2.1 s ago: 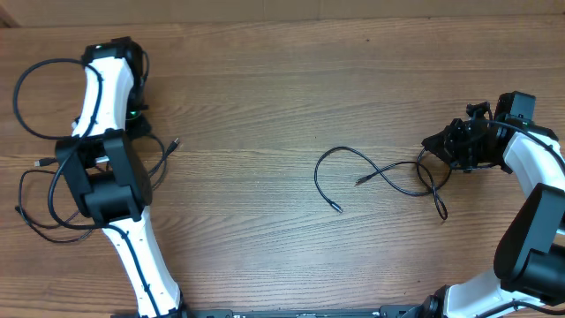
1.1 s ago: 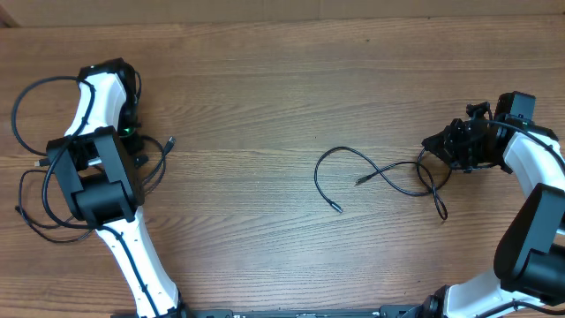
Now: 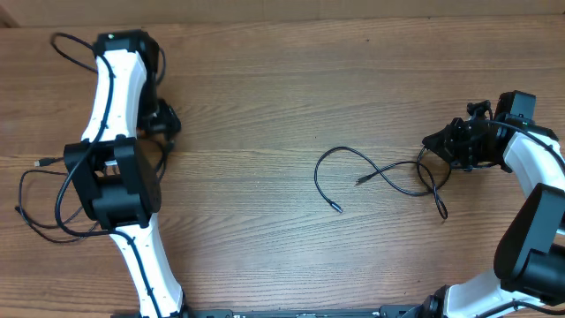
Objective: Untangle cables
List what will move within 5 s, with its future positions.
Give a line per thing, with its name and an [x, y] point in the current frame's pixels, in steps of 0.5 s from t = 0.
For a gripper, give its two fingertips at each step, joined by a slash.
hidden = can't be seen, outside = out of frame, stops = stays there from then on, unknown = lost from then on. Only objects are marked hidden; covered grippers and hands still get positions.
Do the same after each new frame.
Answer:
long black cable: [393, 175] [393, 175] [393, 175] [393, 175] [393, 175] [393, 175] [393, 175] [392, 174] [374, 152] [357, 130] [358, 125]
short black USB cable: [124, 162] [124, 162] [121, 160] [118, 159] [106, 152] [91, 143] [86, 138] stops
robot's left gripper: [131, 151]/[168, 142] [151, 161]/[192, 163] [148, 171]/[186, 180] [151, 172]/[160, 176] [142, 139]/[142, 139] [119, 125]/[119, 125] [92, 135]/[131, 128] [111, 82]/[152, 75] [228, 86]/[266, 97] [285, 93]/[319, 109] [314, 98]/[339, 113]
robot's right gripper: [425, 142]/[427, 144] [425, 142]/[427, 144] [425, 142]/[427, 144] [425, 142]/[427, 145] [425, 143]/[427, 145] [425, 143]/[427, 145] [425, 143]/[427, 146] [426, 145]/[426, 145] [403, 119]/[403, 119] [378, 73]/[378, 73] [388, 67]/[388, 67]

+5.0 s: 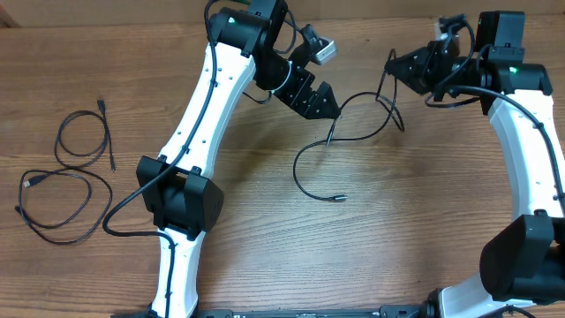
long black cable: [358, 125] [362, 116] [353, 126] [353, 126] [353, 126] [355, 128] [358, 130] [372, 106] [370, 107] [356, 116] [342, 114]
robot's left gripper: [314, 98]/[339, 113] [355, 99]/[377, 118] [341, 103]/[373, 125] [295, 98]/[337, 110] [288, 101]/[330, 111] [286, 101]/[328, 111] [296, 107]/[336, 114] [306, 112]/[346, 109] [321, 124]/[360, 102] [334, 131]/[364, 108] [296, 135]/[296, 135]
robot's right gripper: [388, 67]/[388, 67] [396, 51]/[396, 51] [399, 46]/[399, 47] [403, 90]/[422, 100] [369, 124]/[397, 124] [391, 135]/[392, 135] [400, 101]/[400, 101] [405, 77]/[405, 77] [400, 81]/[400, 81] [387, 85]/[387, 85] [387, 79]/[387, 79]

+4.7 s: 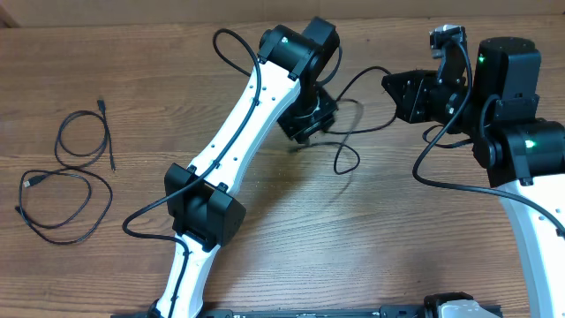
long black cable: [349, 121] [338, 109] [294, 131] [257, 90] [173, 64] [172, 79] [171, 91] stops
robot's left gripper: [309, 142]/[320, 135] [285, 130]/[285, 129] [243, 111]/[243, 110] [187, 32]/[187, 32] [87, 7]/[87, 7] [107, 61]/[118, 44] [132, 82]/[163, 49] [188, 94]/[231, 81] [194, 97]/[237, 86] stops
robot's right gripper: [386, 81]/[386, 81] [392, 84]/[397, 85] [388, 95]/[430, 100] [387, 96]/[430, 101] [383, 98]/[423, 103] [382, 98]/[422, 104] [381, 98]/[422, 104] stops

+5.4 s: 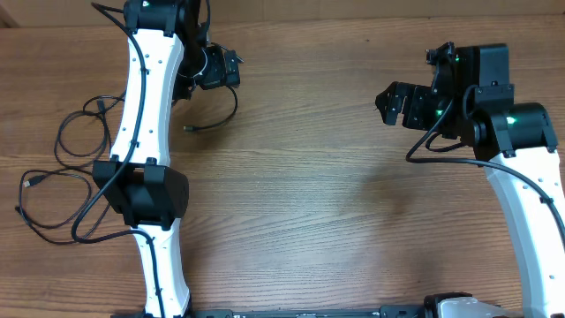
robot's left gripper: [194, 96]/[237, 85] [194, 96]/[237, 85] [195, 96]/[238, 86] [180, 78]/[229, 67] [190, 78]/[240, 70] [200, 79]/[251, 73] [206, 80]/[258, 75] [205, 76]/[258, 72] [248, 36]/[302, 39] [243, 82]/[292, 90] [174, 132]/[223, 135]

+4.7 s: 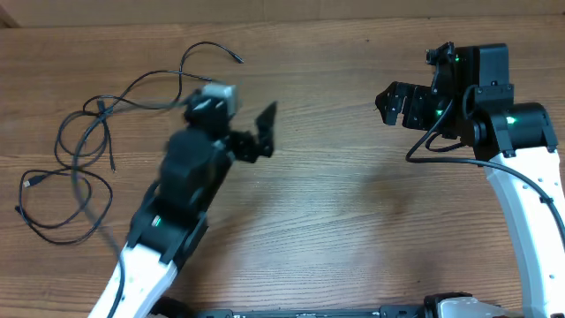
robot's left gripper: [220, 98]/[269, 106] [165, 153]/[211, 154] [161, 177]/[205, 177] [154, 187]/[200, 186] stops
robot's right gripper: [380, 102]/[424, 108] [380, 102]/[424, 108] [380, 102]/[424, 108] [380, 102]/[424, 108] [380, 102]/[424, 108] [380, 102]/[424, 108] [380, 102]/[424, 108] [383, 88]/[428, 88] [385, 137]/[428, 127] [383, 174]/[425, 162] [388, 183]/[428, 179]

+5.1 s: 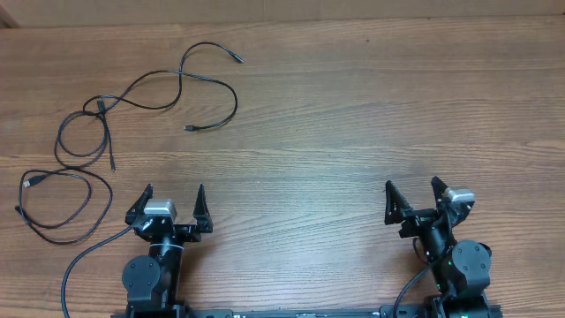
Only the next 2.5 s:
robot's right gripper: [390, 183]/[431, 179] [398, 180]/[442, 176] [406, 178]/[450, 176] stops

